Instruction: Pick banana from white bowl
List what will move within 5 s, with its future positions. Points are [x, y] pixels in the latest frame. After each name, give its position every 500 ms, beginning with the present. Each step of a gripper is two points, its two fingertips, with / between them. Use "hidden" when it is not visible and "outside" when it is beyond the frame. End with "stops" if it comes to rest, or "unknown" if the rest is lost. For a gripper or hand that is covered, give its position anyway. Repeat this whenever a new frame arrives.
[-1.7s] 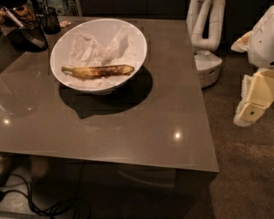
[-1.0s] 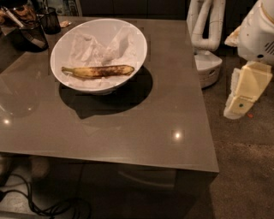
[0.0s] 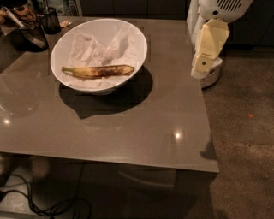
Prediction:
robot gripper with yellow fingers: [197, 76]/[200, 15] [174, 60]/[181, 9] [162, 51]/[170, 5] [152, 47]/[161, 5] [136, 51]/[146, 12] [124, 56]/[134, 21] [119, 59]/[129, 27] [115, 64]/[126, 33] [113, 66]/[122, 36] [110, 67]/[119, 38] [108, 67]/[115, 39]

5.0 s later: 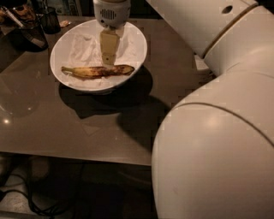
robot gripper with yellow fingers: [108, 67]/[115, 39] [107, 69]/[113, 42] [106, 71]/[110, 45] [106, 74]/[110, 48] [106, 76]/[110, 51] [106, 78]/[110, 55] [106, 79]/[110, 57] [106, 81]/[110, 60] [107, 81]/[110, 61] [107, 77]/[109, 67] [107, 75]/[109, 65]

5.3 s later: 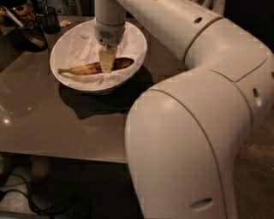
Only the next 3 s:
brown-spotted banana: [98, 67] [99, 62] [97, 57] [96, 52] [94, 49] [90, 47] [87, 48]
robot gripper with yellow fingers: [107, 72]/[108, 63] [108, 67]/[110, 57] [106, 62]/[108, 51] [107, 57]/[110, 46] [106, 54]/[108, 43] [103, 54]/[106, 42] [101, 56]/[105, 42]

